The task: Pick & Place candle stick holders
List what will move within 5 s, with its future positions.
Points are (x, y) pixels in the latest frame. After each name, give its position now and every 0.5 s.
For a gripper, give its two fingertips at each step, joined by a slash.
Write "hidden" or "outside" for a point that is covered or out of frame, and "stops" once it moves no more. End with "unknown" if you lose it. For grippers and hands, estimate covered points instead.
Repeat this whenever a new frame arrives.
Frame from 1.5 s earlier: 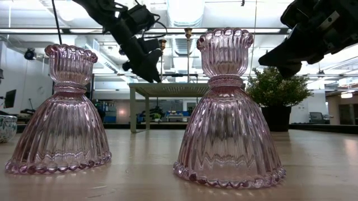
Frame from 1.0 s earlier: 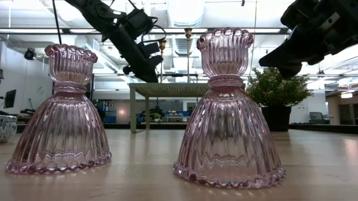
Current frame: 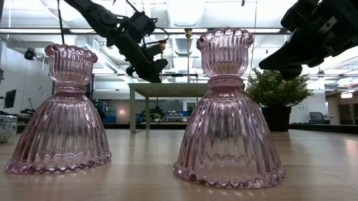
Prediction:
robot's left gripper: (160, 83)/(160, 83) (162, 74)/(162, 74) (149, 47)/(149, 46) (119, 42)/(119, 41) (101, 45)/(101, 45) (89, 48)/(89, 48) (82, 45)/(82, 45) (82, 45)/(81, 45) stops
robot's right gripper: (261, 66)/(261, 66) (257, 55)/(257, 55) (256, 37)/(256, 37) (266, 20)/(266, 20) (281, 29)/(281, 29) (320, 11)/(319, 12) outside outside outside outside outside

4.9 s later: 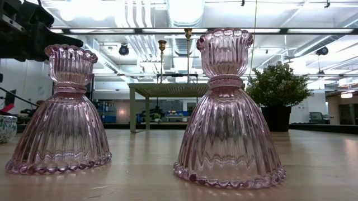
pink ribbed glass candle holder: hidden hidden hidden (298, 34) (254, 31) (227, 29) hidden hidden hidden hidden hidden
robot's right gripper: outside outside outside (293, 12)/(287, 25) (241, 12)/(241, 21) (215, 22)/(218, 27) (211, 50)/(215, 53) (212, 64)/(217, 66) (212, 70)/(216, 72) (213, 72)/(218, 73) (214, 73)/(219, 74)

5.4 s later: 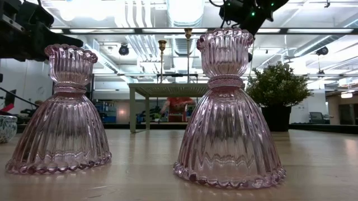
pink ribbed glass candle holder: (62, 111) (62, 111) (62, 111) (62, 111) (62, 111) (62, 111) (62, 111) (62, 111) (62, 111) (62, 111) (96, 107)
robot's left gripper: (81, 49)/(81, 48) (81, 49)/(81, 48) (81, 49)/(81, 48) (81, 49)/(81, 48) (84, 19)/(84, 19) (86, 26)/(79, 16) (98, 15)/outside (94, 39)/(56, 12) (87, 81)/(37, 60) (96, 82)/(39, 55) (94, 70)/(61, 50)
robot's right gripper: (216, 72)/(222, 74) (223, 47)/(227, 51) (237, 29)/(237, 37) (266, 4)/(266, 4) (274, 11)/(274, 12) (280, 44)/(279, 45) (283, 58)/(283, 58) (284, 64)/(283, 64) (283, 65)/(283, 65) (282, 67)/(282, 67) (280, 68)/(280, 68)

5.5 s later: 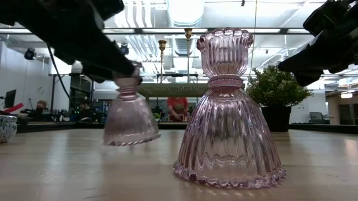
pink ribbed glass candle holder: (130, 104) (162, 90) (188, 67) (194, 57) (191, 58) (186, 64) (186, 64) (187, 73) stops
robot's left gripper: (140, 76)/(135, 65) (168, 67)/(172, 56) (189, 51)/(195, 43) (193, 45)/(199, 40) (190, 48)/(196, 43) (184, 54)/(190, 49) (183, 54)/(189, 49) (187, 64)/(193, 60) (187, 66)/(194, 63) (189, 69)/(196, 66) (187, 69)/(194, 66)

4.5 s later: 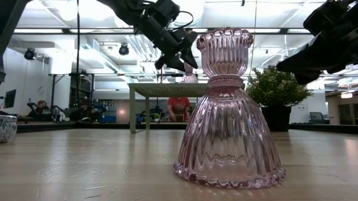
robot's left gripper: (189, 69)/(196, 66) (187, 69)/(194, 66) (188, 68)/(195, 66) (189, 68)/(197, 64) (182, 58)/(191, 53) (181, 49)/(187, 43) (185, 41)/(184, 33) (182, 26)/(173, 10) (180, 27)/(166, 1) (198, 62)/(183, 34) (230, 80)/(217, 46)

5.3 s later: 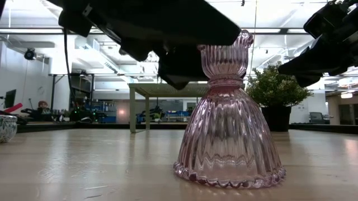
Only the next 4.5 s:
pink ribbed glass candle holder: (228, 109) (229, 104) (237, 81) (218, 34) (185, 17) (166, 26) (159, 47) (157, 64) (159, 73) (161, 73)
robot's left gripper: (237, 66)/(226, 30) (239, 57)/(232, 32) (242, 45)/(240, 22) (219, 16)/outside (183, 0)/outside (166, 18)/(171, 11) (158, 37)/(164, 33) (157, 54)/(163, 51) (159, 64)/(166, 61) (160, 66)/(167, 63)

